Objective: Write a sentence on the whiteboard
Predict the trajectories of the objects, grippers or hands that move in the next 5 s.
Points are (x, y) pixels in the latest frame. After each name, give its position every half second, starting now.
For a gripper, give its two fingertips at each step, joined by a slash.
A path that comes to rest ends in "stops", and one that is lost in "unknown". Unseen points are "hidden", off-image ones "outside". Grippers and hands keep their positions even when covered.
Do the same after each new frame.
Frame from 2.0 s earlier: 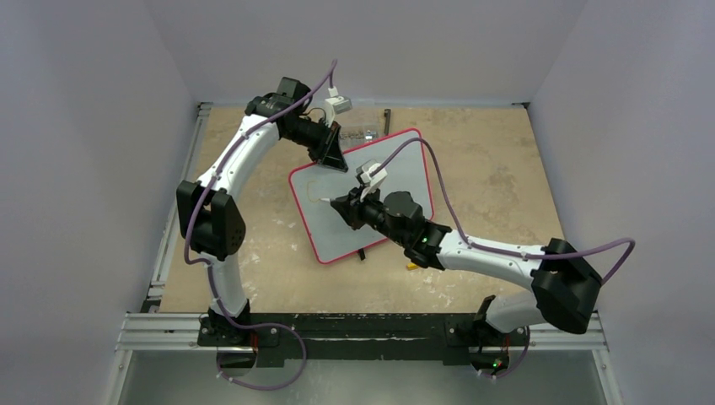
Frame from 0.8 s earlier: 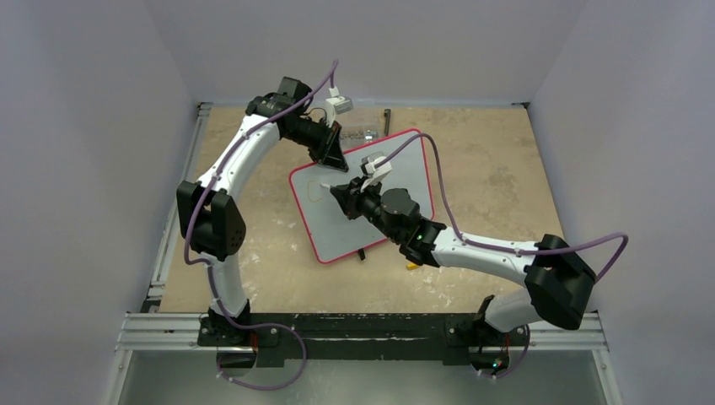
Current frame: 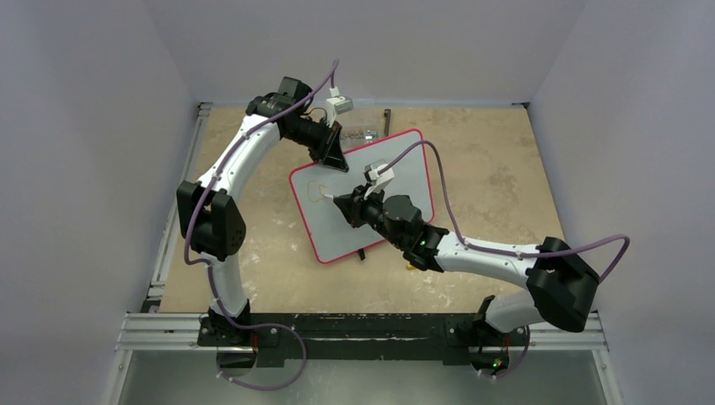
white marker: (340, 200) (342, 196) (340, 191) (343, 188) (345, 187) (346, 188) (350, 198) (353, 196) (351, 186) (350, 183) (353, 190)
robot's right gripper: (337, 198)/(338, 198) (343, 195)/(343, 194) (336, 187)/(337, 187) (342, 183)/(342, 182) (343, 184)/(344, 184) (344, 185)/(345, 185) (348, 195)/(349, 194) (352, 192)/(353, 191) (349, 181)/(350, 181) (348, 180)/(349, 179) (351, 186)/(352, 185)

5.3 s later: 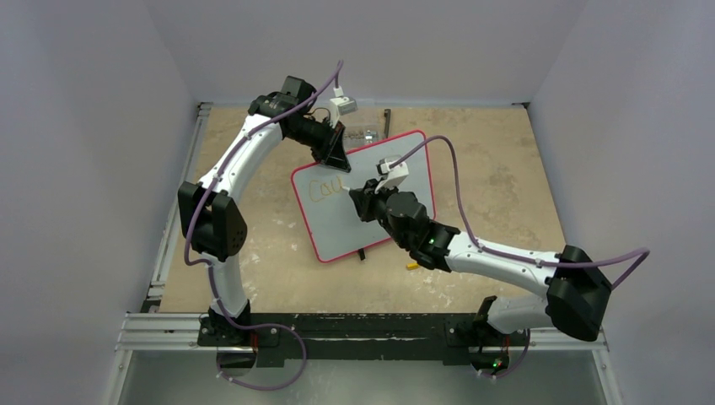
white marker: (355, 195) (366, 193) (368, 181) (371, 179) (371, 185) (371, 191) (372, 187) (364, 188) (359, 182) (359, 178) (355, 174)
robot's right gripper: (354, 191)/(355, 190) (362, 191)/(363, 191) (364, 175)/(365, 175) (368, 177)/(369, 176) (372, 188)/(373, 187) (368, 189)/(369, 188) (370, 185)/(371, 185) (362, 183)/(363, 183) (354, 179)/(355, 179) (356, 173)/(357, 172) (352, 171)/(353, 171)

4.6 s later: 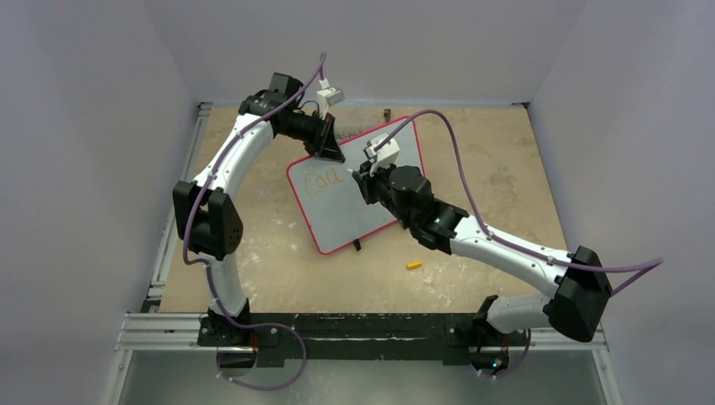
white marker: (359, 177) (354, 173) (353, 173) (359, 183) (358, 183) (361, 175) (365, 167) (374, 161) (372, 162) (368, 163) (365, 169)
robot's right gripper: (356, 172)/(357, 172) (351, 170)/(352, 169) (351, 166)/(352, 166) (358, 179)/(359, 178) (358, 180)/(359, 179) (355, 168)/(356, 168) (359, 163)/(360, 163) (374, 155)/(375, 155) (371, 158)/(372, 158) (366, 158)/(367, 158) (364, 163)/(364, 163)

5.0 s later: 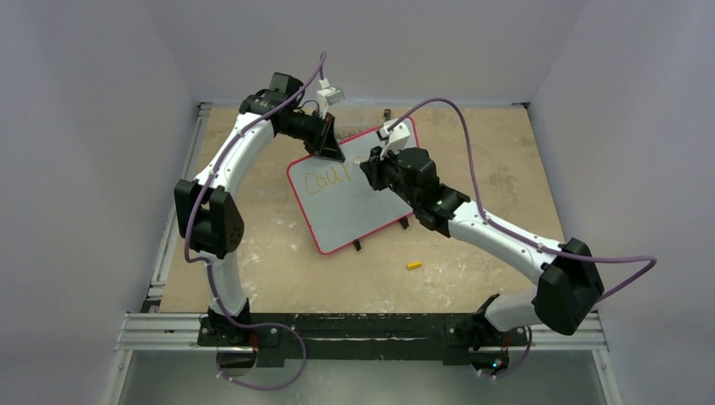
white marker: (365, 169) (371, 172) (372, 162) (373, 164) (377, 169) (384, 163) (388, 155) (383, 154) (379, 156) (382, 161) (385, 158)
robot's right gripper: (364, 163)/(364, 163) (369, 166)/(370, 166) (371, 156)/(372, 156) (372, 158)/(373, 158) (376, 163)/(377, 163) (383, 157)/(384, 157) (386, 149)/(387, 148) (381, 147)/(382, 146) (377, 151)/(378, 151) (381, 160)/(382, 159) (385, 151)/(386, 151)

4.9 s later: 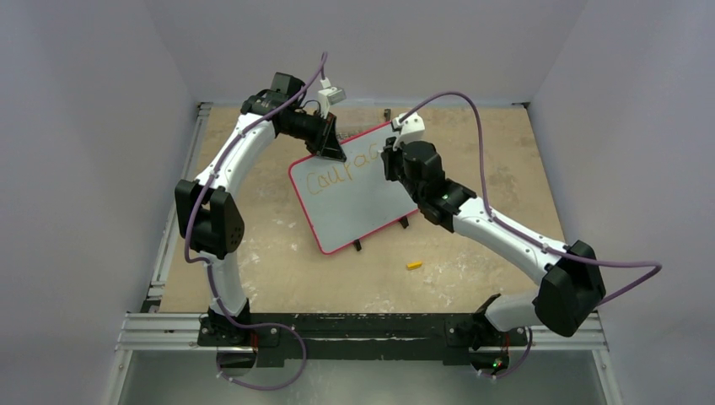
robot's right gripper: (385, 152)/(386, 152) (383, 145)/(384, 145) (383, 149)/(384, 149) (385, 159)/(386, 158) (386, 168)/(387, 168) (381, 169)/(382, 169) (383, 157)/(384, 157) (390, 153)/(391, 153) (391, 156)/(392, 155) (397, 153)/(398, 152) (391, 146)/(392, 146)

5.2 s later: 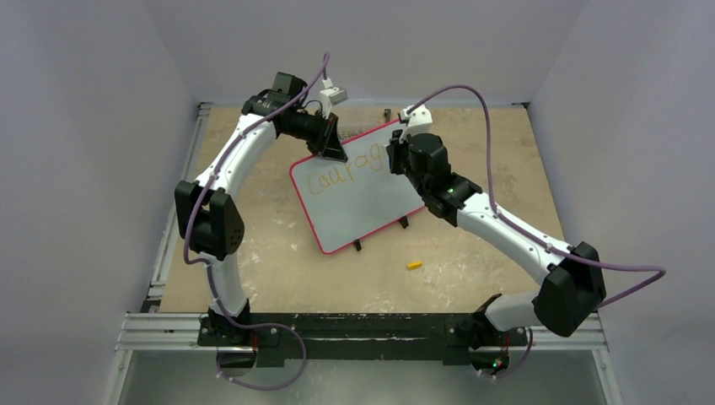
white marker: (392, 152) (392, 163) (398, 164) (410, 156) (417, 156) (404, 174) (376, 192) (343, 212) (333, 216) stops
robot's right gripper: (390, 147)/(391, 147) (390, 157)/(391, 157) (399, 162)/(400, 162) (406, 153)/(407, 153) (413, 154)/(414, 153) (401, 171)/(402, 171) (376, 186)/(376, 185) (336, 213)/(337, 212) (328, 213)/(329, 213) stops

